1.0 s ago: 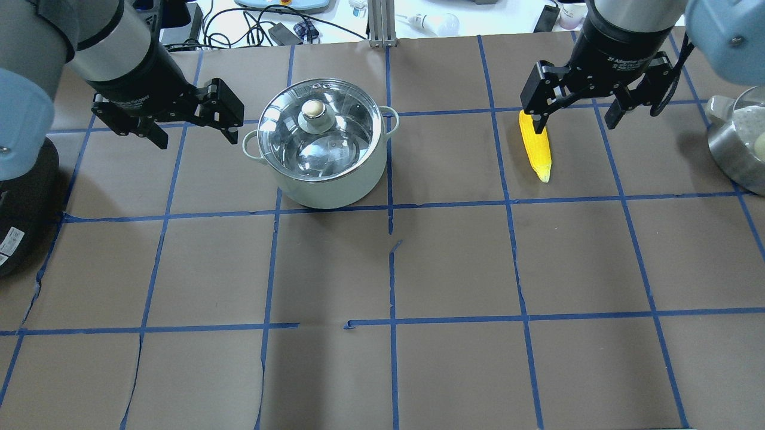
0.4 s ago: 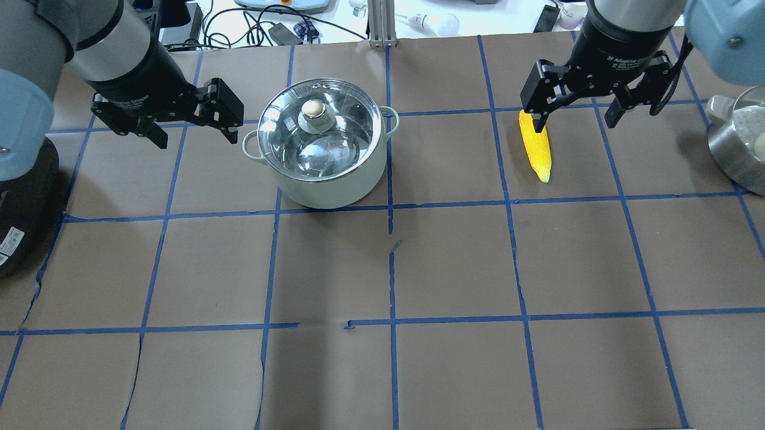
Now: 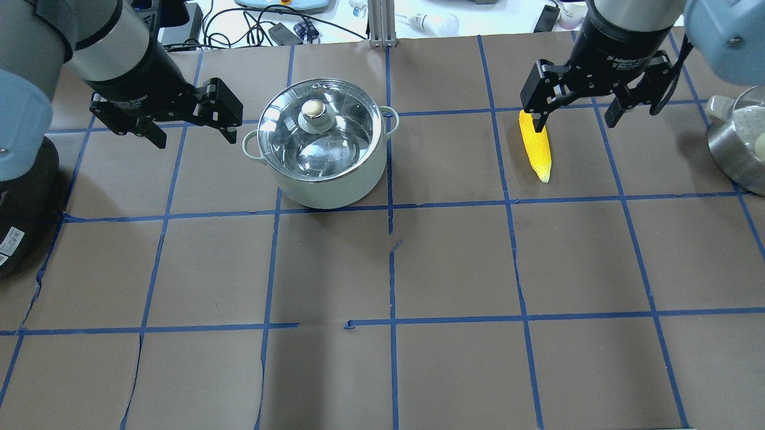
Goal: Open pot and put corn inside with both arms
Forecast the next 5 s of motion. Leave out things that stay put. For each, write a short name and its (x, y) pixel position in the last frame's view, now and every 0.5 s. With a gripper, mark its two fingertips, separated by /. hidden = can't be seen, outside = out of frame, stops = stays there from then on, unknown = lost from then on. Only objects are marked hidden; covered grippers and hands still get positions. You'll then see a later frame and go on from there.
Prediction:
yellow corn cob: (535, 143) (535, 143) (535, 143) (535, 143) (535, 143) (535, 143) (535, 143) (535, 143) (536, 144) (543, 116) (546, 90)
robot's left gripper: (168, 143)/(232, 138) (168, 143)/(232, 138) (168, 143)/(233, 138) (168, 143)/(232, 137) (168, 142)/(232, 137) (170, 143)/(234, 138) (191, 126)/(248, 121) (238, 98)/(289, 95) (284, 104)/(331, 103) (291, 113)/(337, 111) (302, 113)/(331, 111)
robot's right gripper: (538, 127)/(604, 123) (538, 127)/(604, 123) (538, 127)/(604, 123) (542, 128)/(608, 124) (537, 110)/(594, 107) (519, 106)/(567, 104) (517, 113)/(561, 112) (517, 133)/(557, 132) (518, 142)/(554, 142) (530, 126)/(547, 126) (542, 69)/(557, 70)

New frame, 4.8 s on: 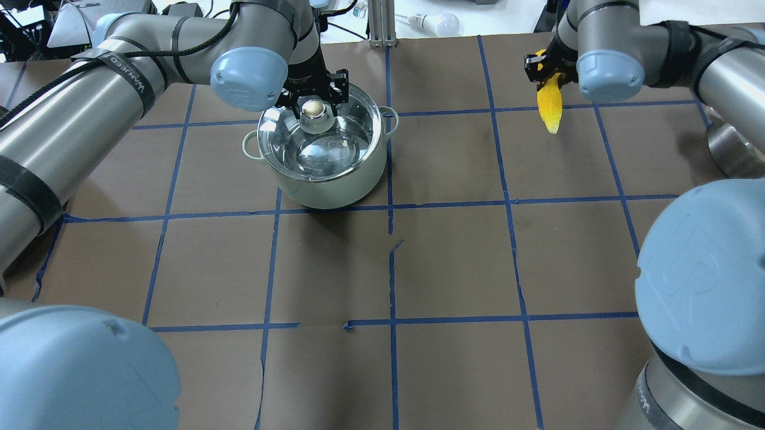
glass pot lid: (320, 129) (289, 121) (258, 113) (223, 128) (185, 164) (163, 192) (163, 204) (164, 204) (162, 208) stops
yellow corn cob: (549, 93) (541, 84) (533, 76) (491, 76) (417, 85) (352, 99) (321, 109) (322, 136) stops
robot's left gripper: (295, 114)/(337, 110) (301, 104)/(325, 101) (255, 90)/(280, 88) (191, 109)/(217, 108) (155, 152)/(179, 152) (145, 178)/(168, 177) (146, 194)/(169, 193) (147, 192)/(169, 190) (146, 196)/(169, 194) (137, 199)/(170, 196) (117, 164)/(163, 161)
robot's right gripper: (540, 87)/(555, 88) (536, 55)/(552, 57) (531, 61)/(547, 62) (504, 51)/(521, 52) (416, 67)/(433, 69) (340, 81)/(357, 81) (308, 94)/(325, 94) (295, 90)/(340, 91) (329, 76)/(379, 76) (437, 82)/(494, 79) (492, 112)/(556, 111)

